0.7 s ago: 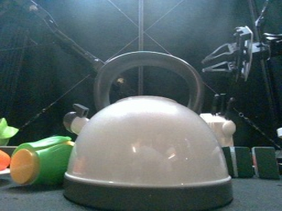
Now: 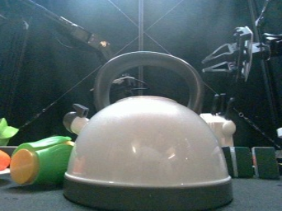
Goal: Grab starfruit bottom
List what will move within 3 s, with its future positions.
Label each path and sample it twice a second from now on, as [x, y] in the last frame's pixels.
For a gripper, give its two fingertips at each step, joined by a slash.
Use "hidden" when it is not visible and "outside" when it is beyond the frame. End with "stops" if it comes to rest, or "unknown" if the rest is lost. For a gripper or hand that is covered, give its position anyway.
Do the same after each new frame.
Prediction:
left gripper: [116, 129]/[133, 128] [82, 109]/[102, 108] [41, 93]/[63, 91] [14, 98]/[32, 98] [2, 114]/[18, 117] [0, 128]/[4, 135] [0, 142]/[7, 144]

